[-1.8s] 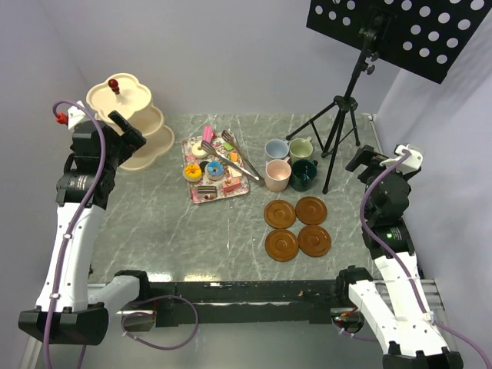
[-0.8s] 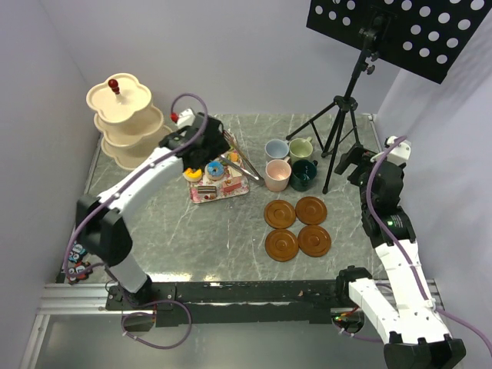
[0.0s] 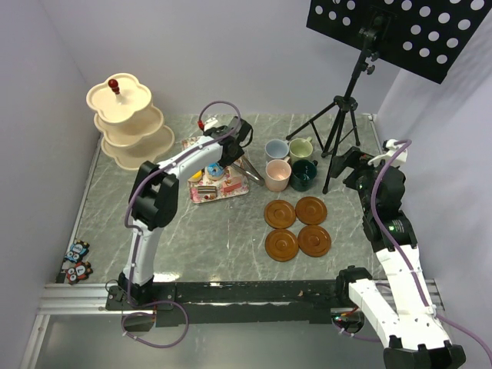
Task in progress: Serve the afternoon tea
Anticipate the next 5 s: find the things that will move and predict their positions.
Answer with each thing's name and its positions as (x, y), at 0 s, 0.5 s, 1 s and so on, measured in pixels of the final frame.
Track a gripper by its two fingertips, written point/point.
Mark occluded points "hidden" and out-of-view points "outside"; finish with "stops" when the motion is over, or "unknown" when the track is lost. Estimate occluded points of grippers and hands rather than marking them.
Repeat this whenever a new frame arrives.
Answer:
metal serving tongs: (234, 158) (237, 159) (240, 160) (242, 161) (239, 148) (225, 152) (211, 180) (210, 191) stops
robot's left gripper: (224, 165)/(234, 157) (222, 164)/(230, 158) (223, 162)/(227, 159) (226, 158)/(226, 158) (226, 134)/(226, 134) (206, 146)/(206, 146) (204, 173)/(204, 173) (204, 181)/(206, 182) (189, 169)/(213, 173) (192, 194)/(216, 200) (193, 207)/(217, 212)
robot's right gripper: (335, 157)/(361, 166) (334, 158)/(360, 167) (333, 158)/(359, 167) (332, 159)/(358, 167) (332, 160)/(358, 168) (331, 161)/(357, 168) (327, 162)/(353, 168) (327, 162)/(353, 168) (327, 162)/(353, 168) (326, 162)/(352, 168) (323, 162)/(348, 168)

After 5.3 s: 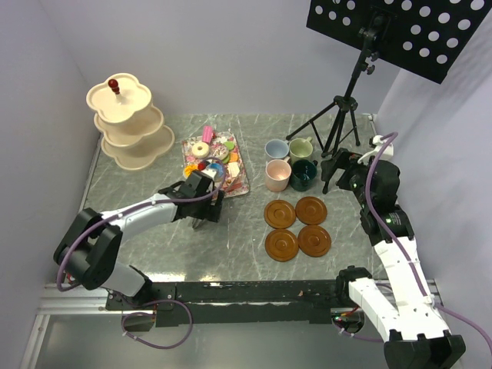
metal serving tongs: (209, 194) (210, 191) (217, 179) (214, 174) (188, 172) (183, 174) (185, 175) (187, 175) (188, 176) (186, 175) (174, 169)
robot's left gripper: (195, 210)/(218, 216) (196, 211)/(211, 215) (202, 195)/(214, 198) (202, 188)/(214, 190) (178, 188)/(189, 187) (172, 188)/(183, 188) (172, 179)/(185, 181) (174, 184)/(187, 187) stops

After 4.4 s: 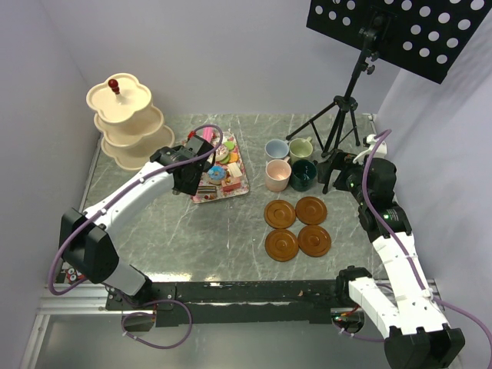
metal serving tongs: (188, 176) (176, 170) (164, 163) (152, 160) (140, 159) (128, 159) (127, 159) (127, 159) (127, 165) (143, 174) (169, 166)
orange glazed donut: hidden hidden (162, 148) hidden hidden hidden hidden hidden (133, 155) hidden (133, 155)
robot's left gripper: (173, 186)/(186, 191) (174, 187)/(185, 190) (168, 179)/(179, 180) (145, 180)/(155, 179) (127, 178)/(136, 176) (124, 175)/(133, 173) (123, 174)/(135, 171) (121, 174)/(133, 171) (120, 183)/(131, 180) (138, 190)/(149, 188) (169, 180)/(180, 179)

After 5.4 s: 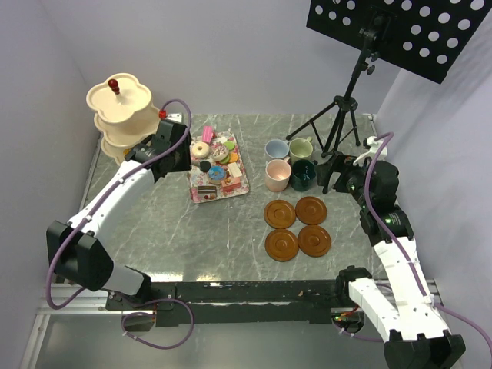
metal serving tongs: (185, 159) (186, 157) (188, 148) (190, 146) (190, 146) (187, 150) stops
robot's left gripper: (176, 165)/(187, 164) (176, 160)/(186, 160) (178, 144)/(188, 144) (182, 131)/(193, 131) (181, 127)/(192, 127) (182, 124)/(194, 124) (160, 141)/(182, 134) (171, 148)/(192, 142) (173, 152)/(192, 145) (176, 155)/(190, 151) (175, 161)/(185, 159)

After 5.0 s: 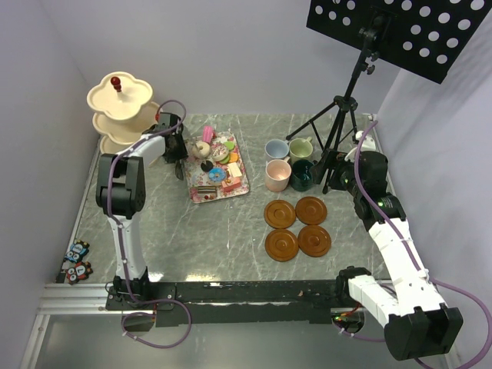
metal serving tongs: (185, 151) (185, 151) (185, 151) (185, 149) (189, 137) (228, 145) (246, 164) (251, 171) (253, 169) (253, 170) (251, 158)
robot's left gripper: (176, 162)/(185, 159) (174, 156)/(181, 154) (176, 165)/(181, 163) (178, 164)/(178, 164) (174, 148)/(174, 148) (200, 156)/(200, 156) (217, 179)/(217, 179) (220, 179)/(220, 179) (223, 179)/(223, 179) (210, 177)/(232, 196) (178, 192)/(207, 195)
robot's right gripper: (311, 169)/(335, 173) (311, 168)/(335, 172) (311, 169)/(335, 173) (311, 170)/(335, 173) (311, 168)/(335, 172) (300, 145)/(322, 150) (278, 139)/(294, 148) (267, 150)/(284, 158) (265, 151)/(274, 155) (269, 155)/(271, 156) (257, 151)/(259, 150)

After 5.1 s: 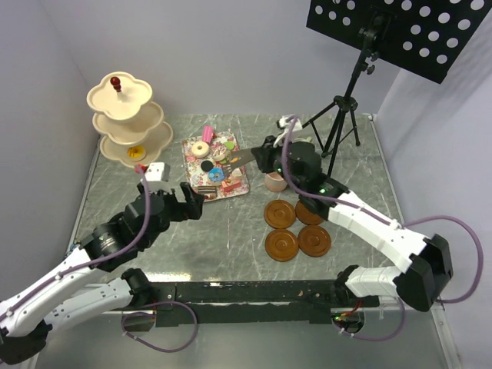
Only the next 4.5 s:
metal serving tongs: (251, 156) (234, 176) (229, 188) (225, 200) (224, 200) (224, 200) (226, 193) (228, 175) stops
robot's left gripper: (176, 194)/(204, 195) (165, 213)/(190, 207) (166, 220)/(192, 213) (192, 222)/(216, 210) (183, 213)/(202, 199) (179, 215)/(199, 204) (174, 202)/(198, 190) (177, 162)/(195, 149) (201, 153)/(203, 151) (201, 154)/(201, 154)
robot's right gripper: (254, 149)/(256, 148) (228, 168)/(236, 164) (215, 192)/(242, 180) (239, 186)/(263, 181) (233, 205)/(249, 201) (224, 203)/(232, 202) (228, 196)/(229, 196) (229, 178)/(230, 178) (227, 185)/(227, 185) (228, 182)/(229, 182)

